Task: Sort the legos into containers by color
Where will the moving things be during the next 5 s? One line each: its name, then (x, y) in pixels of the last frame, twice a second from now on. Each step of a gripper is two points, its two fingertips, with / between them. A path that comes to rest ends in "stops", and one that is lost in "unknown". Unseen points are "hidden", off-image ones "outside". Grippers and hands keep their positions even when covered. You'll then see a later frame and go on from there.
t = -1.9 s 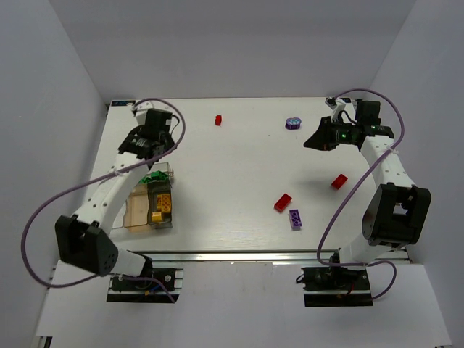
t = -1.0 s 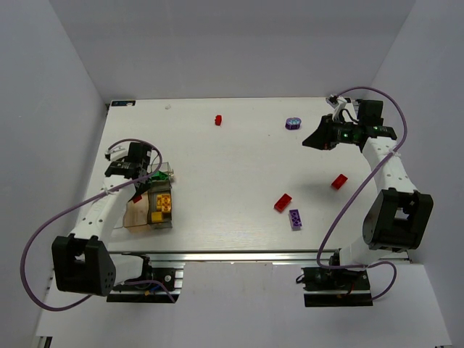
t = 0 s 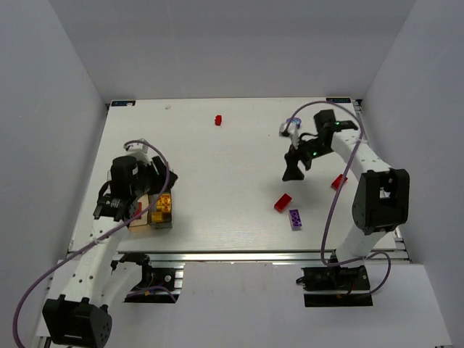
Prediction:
red rectangular lego brick: (283, 202) (283, 202) (284, 204) (286, 207) (283, 199) (278, 192) (267, 188) (250, 178) (236, 182) (233, 184) (232, 185)
robot's left gripper: (163, 179)/(176, 176) (171, 178)/(186, 180) (161, 173)/(179, 176) (160, 173)/(179, 176) (160, 173)/(178, 175) (159, 173)/(178, 176) (177, 178)/(187, 181) (201, 183)/(210, 181) (216, 179)/(226, 174) (222, 184)/(232, 179) (228, 183)/(232, 182)
robot's right gripper: (283, 179)/(287, 164) (289, 188)/(280, 173) (285, 206)/(272, 194) (286, 211)/(275, 200) (279, 194)/(269, 176) (275, 194)/(266, 175) (265, 191)/(262, 175) (245, 179)/(246, 163) (232, 183)/(232, 165) (229, 184)/(229, 166) (228, 186)/(229, 164)

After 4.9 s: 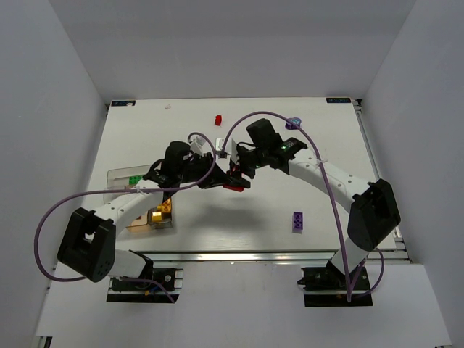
red rectangular lego brick: (233, 186) (227, 183) (177, 170) hidden (143, 202) (143, 202) (143, 202) (143, 202) hidden (143, 202) (143, 202)
robot's left gripper: (229, 182)/(232, 181) (222, 179)/(226, 178) (168, 169)/(174, 166) (130, 191)/(136, 189) (123, 195)/(144, 186) (197, 142)/(201, 142) (212, 117)/(229, 117) (212, 119)/(225, 120) (219, 124)/(224, 124) (171, 148)/(177, 147) (134, 185)/(141, 183)
robot's right gripper: (228, 185)/(229, 166) (233, 181)/(235, 158) (269, 155)/(269, 155) (281, 151)/(281, 151) (282, 152)/(290, 146) (289, 153)/(306, 146) (307, 149)/(327, 144) (308, 149)/(327, 143) (314, 148)/(323, 145) (312, 155)/(312, 155) (312, 154)/(312, 154)

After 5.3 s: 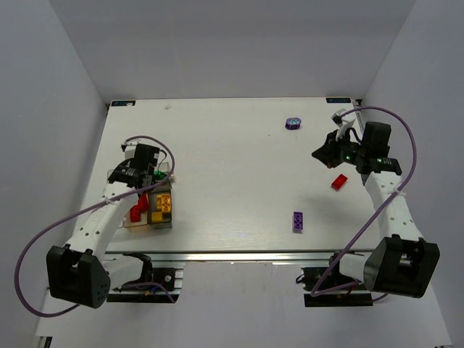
red rectangular lego brick: (339, 181) (339, 181) (339, 181) (339, 181) (339, 181) (339, 181) (328, 180) (247, 179) (166, 178) hidden hidden
robot's left gripper: (133, 189)/(140, 187) (134, 191)/(141, 190) (138, 188)/(138, 188) (183, 182)/(196, 184) (182, 175)/(196, 180) (182, 174)/(196, 179) (181, 174)/(195, 178) (170, 166)/(186, 175) (164, 156)/(184, 171) (168, 161)/(186, 180) (167, 165)/(185, 184)
robot's right gripper: (313, 153)/(313, 153) (313, 151)/(322, 147) (319, 146)/(326, 143) (329, 166)/(349, 160) (328, 180)/(349, 185) (330, 183)/(348, 191) (332, 180)/(340, 183) (254, 157)/(256, 152) (169, 186)/(168, 179) (127, 186)/(128, 178) (126, 188)/(127, 179)

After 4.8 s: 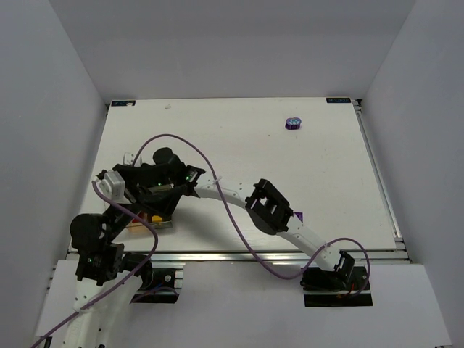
robot's left gripper: (167, 163)/(185, 183) (167, 167)/(185, 186) (166, 167)/(185, 186) (178, 172)/(178, 172) (207, 171)/(218, 177) (263, 192)/(277, 196) (282, 208)/(304, 215) (285, 213)/(303, 218) (285, 215)/(307, 221) (285, 213)/(308, 221) (298, 218)/(314, 225)
robot's right gripper: (125, 192)/(126, 184) (133, 191)/(134, 183) (135, 199)/(136, 183) (136, 159)/(136, 159) (250, 127)/(262, 123) (331, 125)/(331, 125) (346, 133)/(346, 133) stops

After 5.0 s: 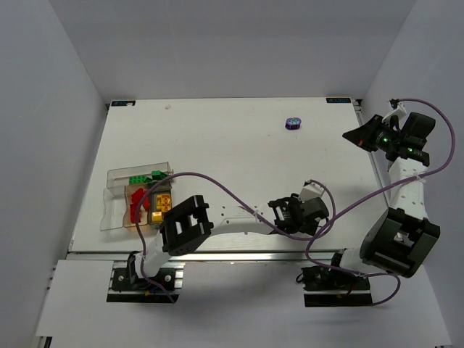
robot's left gripper: (298, 218)/(313, 224) (298, 219)/(316, 231) (298, 222)/(306, 227) (213, 189)/(222, 189) (135, 198)/(143, 193) (110, 204)/(116, 197) (102, 211)/(119, 194) (158, 165)/(159, 165) (175, 167)/(185, 169) stops
robot's right gripper: (344, 134)/(344, 134) (344, 134)/(344, 134) (344, 134)/(344, 134) (343, 135)/(343, 135) (341, 137)/(341, 137) (338, 138)/(338, 138) (337, 139)/(337, 139) (313, 133)/(315, 132) (284, 117)/(299, 107) (294, 114)/(307, 101) (286, 120)/(303, 116)

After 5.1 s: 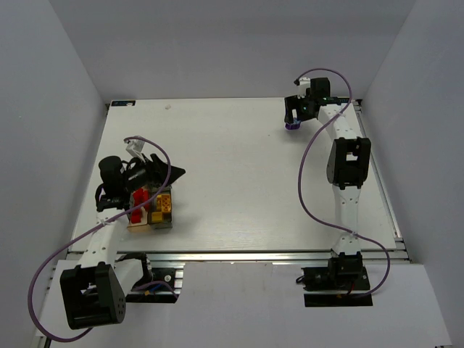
round purple lego with teal top: (293, 123) (293, 123) (290, 127) (276, 140) (259, 169) (244, 176) (242, 180) (200, 168) hidden hidden (117, 203)
robot's left gripper: (175, 169)/(185, 170) (174, 169)/(184, 170) (174, 168)/(184, 170) (188, 168)/(196, 167) (222, 179)/(229, 177) (239, 183)/(248, 182) (241, 179)/(247, 178) (197, 164)/(205, 160) (122, 198)/(131, 192) (107, 200)/(115, 194) (107, 205)/(114, 198)
robot's right gripper: (286, 121)/(303, 117) (285, 125)/(302, 122) (285, 124)/(298, 122) (274, 145)/(276, 131) (260, 186)/(254, 168) (242, 187)/(238, 169) (240, 189)/(237, 171) (248, 178)/(256, 158) (285, 154)/(285, 154) (297, 152)/(297, 152) (306, 158)/(306, 158)

